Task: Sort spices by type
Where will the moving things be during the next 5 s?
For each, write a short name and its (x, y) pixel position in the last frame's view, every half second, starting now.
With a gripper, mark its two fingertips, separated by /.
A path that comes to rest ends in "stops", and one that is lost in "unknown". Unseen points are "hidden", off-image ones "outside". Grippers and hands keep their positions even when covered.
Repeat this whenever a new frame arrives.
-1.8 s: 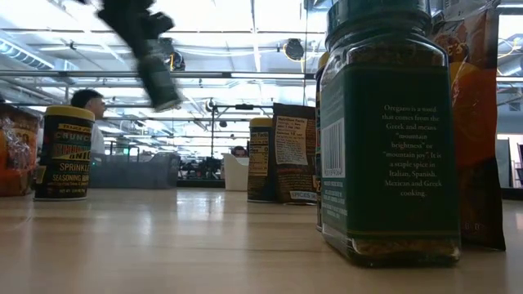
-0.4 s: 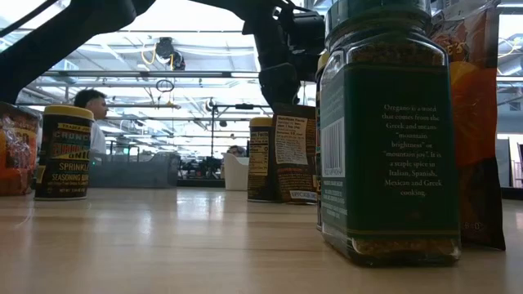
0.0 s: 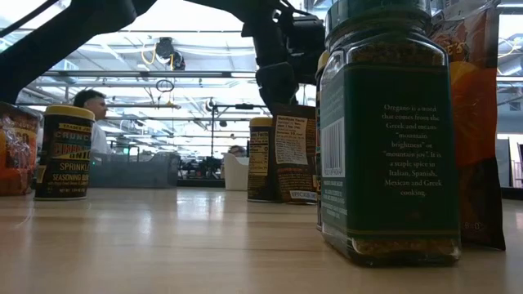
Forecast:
robot's left gripper: (287, 138)/(286, 134) (283, 139)/(281, 135) (278, 147)/(274, 143) (281, 147)/(277, 143) (282, 146)/(277, 141) (276, 123)/(272, 115) (248, 39)/(249, 26) outside outside (155, 45)/(150, 20) (173, 47)/(167, 21)
robot's right gripper: outside/(388, 12) outside/(388, 12) outside/(387, 11) outside/(387, 11) outside/(387, 11) outside/(386, 11) outside (303, 2)/(304, 24) (270, 61)/(277, 76) (269, 115)/(277, 124) (268, 124)/(277, 131)

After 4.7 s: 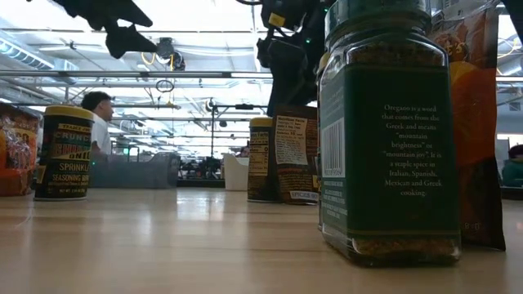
robot's left gripper: (159, 51)/(153, 26) (174, 53)/(168, 27) (175, 53)/(168, 27) (175, 54)/(169, 28) (175, 55)/(170, 30) (179, 50)/(177, 26) (179, 51)/(180, 26) (183, 61)/(186, 38) (187, 63)/(189, 40) stops
robot's right gripper: (268, 116)/(278, 124) (268, 135)/(277, 140) (271, 151)/(280, 154) (273, 151)/(279, 154) (277, 124)/(283, 128) (326, 87)/(331, 90) (375, 105)/(384, 107) (394, 129)/(407, 129) (399, 140)/(413, 139) (406, 155)/(421, 153) (402, 155)/(418, 154)

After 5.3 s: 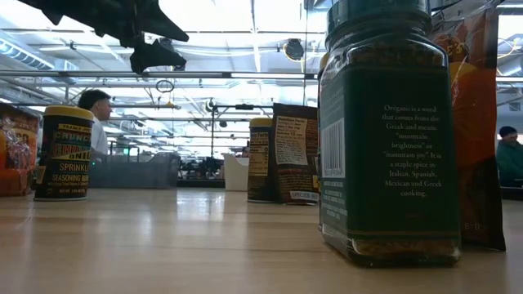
robot's left gripper: (187, 63)/(189, 40) (187, 63)/(189, 40) (187, 63)/(189, 39) (187, 63)/(189, 39) (187, 63)/(189, 39) (187, 63)/(189, 40) (186, 62)/(185, 37) (183, 60)/(177, 34) (181, 63)/(174, 37) (181, 64)/(173, 38) (180, 65)/(172, 41)
robot's right gripper: (402, 155)/(418, 154) (400, 155)/(420, 153) (399, 151)/(419, 150) (377, 111)/(395, 117) (334, 77)/(344, 93) outside/(301, 19) outside outside outside outside/(311, 32) outside/(314, 54)

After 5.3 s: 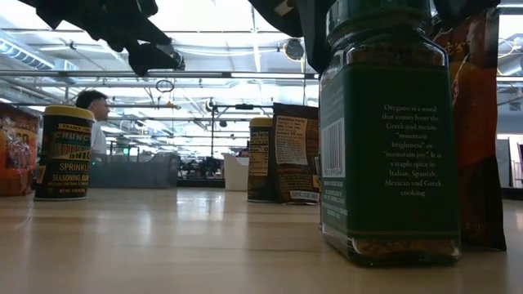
green oregano jar: (390, 131) (380, 128) (313, 82) (279, 54) (289, 56) hidden hidden hidden hidden hidden hidden
robot's left gripper: (179, 67)/(170, 44) (178, 69)/(168, 46) (178, 69)/(168, 46) (177, 69)/(167, 47) (177, 70)/(167, 48) (177, 76)/(174, 55) (177, 80)/(179, 61) stops
robot's right gripper: (430, 17)/(317, 68) (406, 38)/(321, 70) (342, 34)/(289, 59) outside (298, 35)/(296, 46) (332, 71)/(335, 75) (356, 109)/(360, 111) (370, 140)/(376, 140) (379, 152)/(386, 152) (379, 153)/(387, 152) (375, 145)/(384, 145)

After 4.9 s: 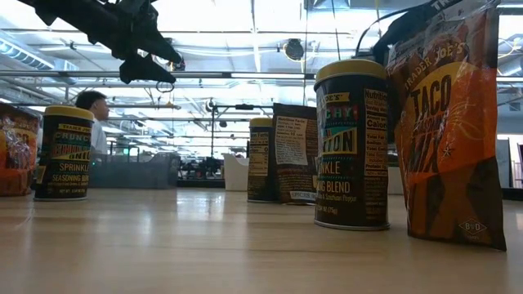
robot's left gripper: (176, 81)/(181, 62) (176, 81)/(181, 62) (176, 81)/(182, 61) (176, 81)/(182, 61) (176, 81)/(182, 62) (176, 81)/(182, 62) (177, 80)/(181, 60) (180, 70)/(176, 47) (200, 53)/(195, 21) (196, 45)/(192, 7) (183, 69)/(183, 38)
robot's right gripper: (377, 149)/(386, 149) (358, 126)/(369, 127) (356, 142)/(366, 140) (360, 147)/(362, 146) (367, 149)/(367, 149) (353, 133)/(353, 133) (314, 96)/(314, 96) (297, 36)/(297, 36) (298, 8)/(297, 16) (296, 81)/(293, 90) (300, 124)/(295, 130)

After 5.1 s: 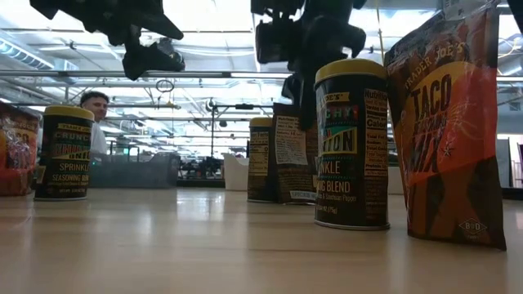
brown seasoning pouch: (297, 154) (297, 154) (301, 148) (300, 131) (298, 110) (280, 138) (258, 177) (254, 185) stops
robot's left gripper: (183, 70)/(183, 39) (183, 71)/(183, 41) (182, 72)/(183, 42) (182, 72)/(183, 43) (183, 72)/(184, 44) (183, 73)/(184, 45) (183, 74)/(186, 48) (190, 91)/(194, 71) (219, 106)/(221, 95) (227, 165)/(235, 156) (233, 171)/(243, 166)
robot's right gripper: (301, 133)/(296, 138) (294, 139)/(293, 140) (301, 134)/(301, 134) (308, 88)/(308, 88) (297, 88)/(297, 88) (279, 90)/(279, 90) (282, 91)/(282, 91) (290, 83)/(290, 83) (298, 114)/(298, 114) (331, 96)/(331, 96) (346, 98)/(346, 98)

